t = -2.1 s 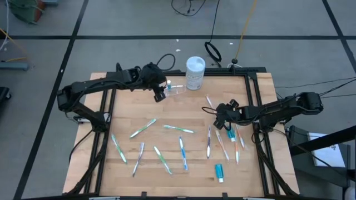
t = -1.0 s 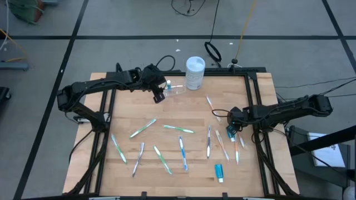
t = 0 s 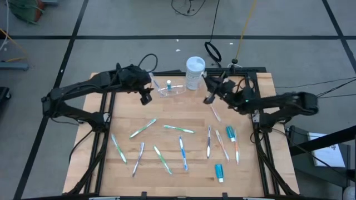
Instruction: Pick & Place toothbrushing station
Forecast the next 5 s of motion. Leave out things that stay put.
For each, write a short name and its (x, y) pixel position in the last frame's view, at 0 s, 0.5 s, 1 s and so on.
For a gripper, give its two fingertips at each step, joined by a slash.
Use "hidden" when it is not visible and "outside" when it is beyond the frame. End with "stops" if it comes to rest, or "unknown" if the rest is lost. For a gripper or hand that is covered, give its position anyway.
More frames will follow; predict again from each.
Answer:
orange and white toothbrush: (208, 83) (180, 80) (179, 81) (179, 81) (178, 80) (175, 78) stops
robot's left gripper: (151, 82)/(154, 88) (145, 76)/(149, 83) (143, 76)/(147, 83) (143, 77)/(147, 83) (143, 78)/(147, 83) (145, 83)/(149, 89) (147, 101)/(150, 107) (150, 123)/(153, 128) (147, 122)/(150, 128) (150, 122)/(152, 128) (156, 122)/(159, 127)
robot's right gripper: (203, 74)/(203, 74) (174, 71)/(174, 71) (174, 70)/(174, 70) (176, 74)/(177, 73) (179, 76)/(182, 72) (190, 84)/(194, 79) (207, 92)/(210, 87) (212, 83)/(217, 79) stops

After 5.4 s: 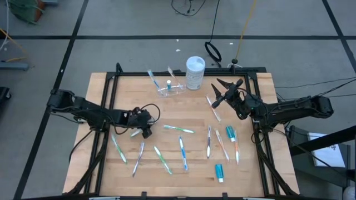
green and white toothbrush: (144, 128) (148, 124) (154, 109) (156, 82) (161, 76) (165, 77) (164, 80) (162, 82) (163, 83) stops
robot's left gripper: (150, 120)/(153, 125) (152, 121)/(154, 125) (161, 105)/(162, 106) (154, 73)/(155, 73) (164, 68)/(164, 68) (168, 74)/(168, 74) (164, 74)/(165, 74) (159, 79)/(162, 81) (157, 77)/(161, 80) (156, 82)/(160, 86) (158, 85)/(161, 89)
robot's right gripper: (212, 83)/(217, 79) (212, 83)/(217, 79) (212, 83)/(217, 79) (212, 83)/(217, 79) (213, 83)/(217, 78) (212, 84)/(217, 79) (212, 84)/(216, 80) (212, 85)/(216, 80) (212, 85)/(216, 80) (201, 104)/(202, 98) (190, 114)/(191, 108)

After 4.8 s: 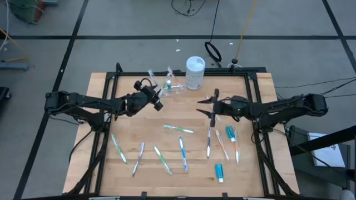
green and white toothbrush: (179, 129) (179, 129) (179, 128) (179, 121) (180, 99) (179, 81) (176, 74) (176, 77) (174, 80) stops
robot's right gripper: (196, 109)/(197, 102) (179, 126)/(179, 120) (173, 130)/(173, 125) (174, 122)/(174, 122) (177, 95)/(178, 95) (177, 78)/(178, 78) (177, 71)/(177, 71) (176, 77)/(176, 77) stops

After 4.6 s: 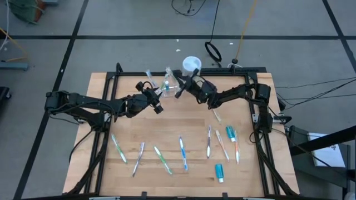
robot's right gripper: (174, 74)/(174, 74) (174, 75)/(174, 75) (170, 76)/(170, 76) (171, 73)/(171, 73) (170, 71)/(170, 71) (171, 77)/(171, 77) (177, 77)/(177, 77) (179, 86)/(180, 84) (180, 91)/(182, 88) stops

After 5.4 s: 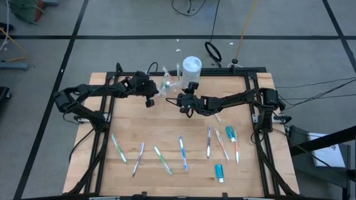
orange and white toothbrush: (171, 78) (170, 85) (171, 97) (173, 100) stops
green and white toothbrush: (164, 83) (162, 90) (162, 99) (163, 103) stops
green and white toothbrush: (179, 77) (178, 79) (179, 91) (180, 95) (181, 98) stops
clear plastic toothbrush holder: (169, 88) (169, 95) (170, 106) (170, 111) stops
small teal toothpaste tube: (167, 86) (170, 93) (170, 103) (169, 106) (170, 110) stops
robot's left gripper: (159, 92)/(159, 93) (158, 99)/(158, 100) (158, 111)/(158, 111) (158, 112)/(158, 113) (159, 114)/(159, 117) (161, 111)/(162, 116) (152, 125)/(153, 129) (142, 144)/(146, 146) (139, 153)/(143, 156) (141, 152)/(142, 153) (141, 149)/(144, 152)
robot's right gripper: (181, 93)/(182, 89) (181, 95)/(182, 91) (194, 102)/(195, 98) (201, 120)/(201, 116) (201, 120)/(202, 115) (201, 120)/(201, 116) (200, 118)/(201, 113) stops

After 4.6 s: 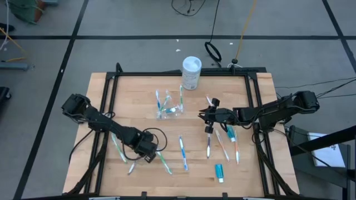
purple and white toothbrush: (137, 159) (136, 158) (134, 157) (139, 146) (153, 120) (164, 100) (164, 101) stops
green and white toothbrush: (119, 148) (119, 148) (119, 148) (117, 145) (115, 139) (113, 134) stops
robot's left gripper: (142, 152)/(143, 153) (141, 149)/(144, 152) (137, 147)/(141, 150) (141, 144)/(142, 144) (168, 106)/(168, 107) (168, 94)/(168, 94) (164, 94)/(165, 95) (162, 92)/(166, 96) (174, 98)/(177, 104) (176, 104)/(178, 110) (172, 101)/(173, 107)

